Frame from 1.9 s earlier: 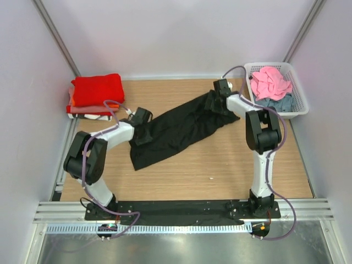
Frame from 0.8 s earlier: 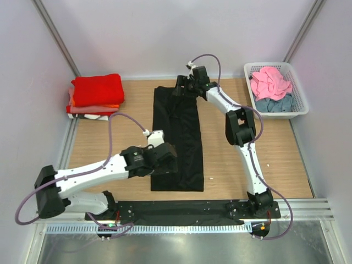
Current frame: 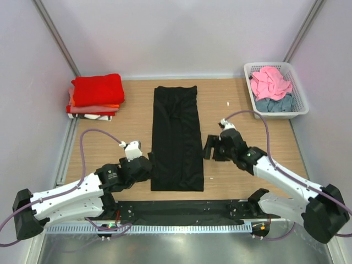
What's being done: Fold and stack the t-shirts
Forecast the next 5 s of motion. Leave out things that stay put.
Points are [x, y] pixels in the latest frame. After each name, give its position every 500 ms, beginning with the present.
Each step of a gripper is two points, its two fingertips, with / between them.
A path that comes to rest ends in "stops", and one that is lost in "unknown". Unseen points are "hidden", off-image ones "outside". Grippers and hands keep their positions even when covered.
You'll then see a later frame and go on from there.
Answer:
black t-shirt: [177, 140] [177, 140] [177, 140] [177, 140] [177, 140] [177, 141] [177, 138] [176, 128] [176, 123] [176, 121] [176, 120]
robot's left gripper: [139, 172]/[158, 168] [141, 181]/[158, 177] [144, 183]/[160, 178] [152, 185]/[160, 182] [152, 187]/[156, 185] [152, 187]/[152, 187] [153, 181]/[153, 181] [152, 155]/[152, 155] [154, 134]/[154, 134] [155, 123]/[155, 123] [146, 118]/[159, 114]
robot's right gripper: [201, 153]/[214, 154] [203, 186]/[208, 186] [198, 186]/[202, 186] [200, 186]/[202, 186] [201, 186]/[202, 186] [204, 185]/[204, 185] [203, 176]/[203, 176] [203, 150]/[203, 150] [201, 131]/[201, 131] [198, 123]/[199, 123] [195, 115]/[209, 115]

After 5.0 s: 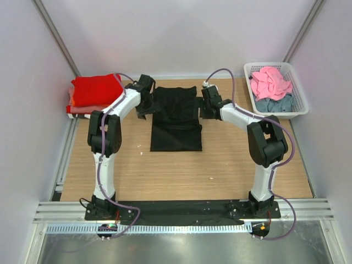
black t-shirt: [176, 120] [176, 120] [176, 120] [176, 120] [176, 120] [176, 120] [176, 120] [176, 120] [177, 125] [178, 134] [178, 133]
robot's left gripper: [147, 119]/[159, 115] [139, 129]/[155, 123] [151, 142]/[165, 137] [148, 149]/[162, 145] [145, 145]/[158, 141] [144, 150]/[156, 145] [146, 150]/[156, 146] [151, 150]/[156, 148] [153, 152]/[153, 152] [157, 163]/[157, 163] [154, 151]/[154, 151]
robot's right gripper: [195, 116]/[209, 116] [198, 121]/[208, 121] [192, 130]/[195, 130] [188, 109]/[191, 108] [198, 120]/[214, 121] [197, 147]/[207, 150] [197, 148]/[200, 149] [197, 148]/[198, 149] [199, 151]/[199, 151] [206, 159]/[206, 159] [206, 148]/[206, 148]

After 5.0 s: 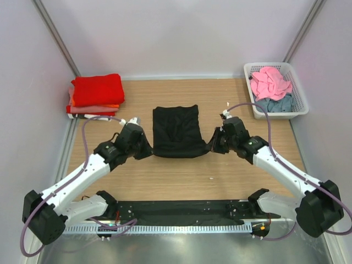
black t-shirt: [178, 133] [175, 125] [175, 119] [175, 119] [175, 119] [175, 119] [177, 118] [178, 118] [181, 119] [179, 118] [163, 107]
robot's left gripper: [154, 151]/[154, 151] [150, 124]/[150, 124] [145, 112]/[159, 104] [137, 115]/[153, 107] [140, 119]/[155, 111] [143, 117]/[157, 110] [148, 115]/[158, 109] [155, 112]/[165, 106] [167, 112]/[167, 112] [163, 109]/[163, 109] [155, 92]/[155, 92]
robot's right gripper: [206, 148]/[206, 148] [199, 120]/[199, 120] [194, 105]/[209, 110] [192, 108]/[207, 113] [193, 110]/[199, 112] [190, 108]/[197, 111] [195, 110]/[196, 111] [198, 110]/[198, 110] [197, 110]/[198, 110] [200, 114]/[213, 122] [174, 152]/[188, 153]

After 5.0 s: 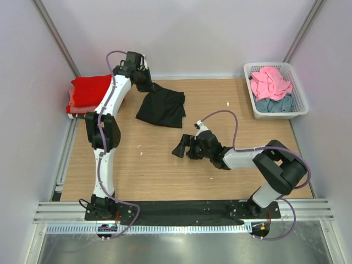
black t-shirt: [162, 107] [141, 99] [126, 92] [116, 80] [109, 76] [104, 80] [102, 83] stops
robot's left gripper: [155, 91]/[155, 91] [134, 83]/[134, 82] [124, 73]/[124, 73] [110, 59]/[110, 59] [95, 58]/[96, 58] [86, 65]/[86, 65] [79, 74]/[84, 73] [71, 86]/[87, 79] [66, 70]/[84, 63] [76, 75]/[98, 65] [92, 108]/[113, 99]
robot's right gripper: [173, 152]/[187, 153] [146, 173]/[154, 168] [141, 176]/[148, 168] [139, 175]/[146, 168] [138, 175]/[144, 168] [138, 175]/[143, 168] [137, 175]/[143, 168] [137, 175]/[142, 168] [138, 175]/[143, 168] [139, 174]/[147, 167] [148, 169]/[164, 160]

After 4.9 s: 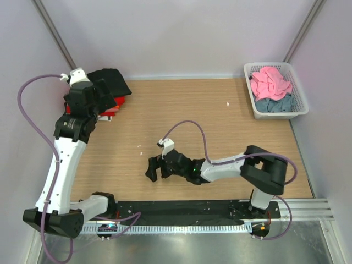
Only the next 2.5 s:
robot's left gripper: [89, 106]/[110, 97] [110, 114]/[130, 108] [129, 119]/[149, 119] [127, 122]/[148, 124] [123, 119]/[145, 121] [120, 117]/[142, 120]
robot's right gripper: [147, 173]/[161, 165] [192, 127]/[214, 124] [217, 127]/[240, 128] [202, 136]/[220, 137] [213, 117]/[232, 118] [216, 118]/[234, 120]

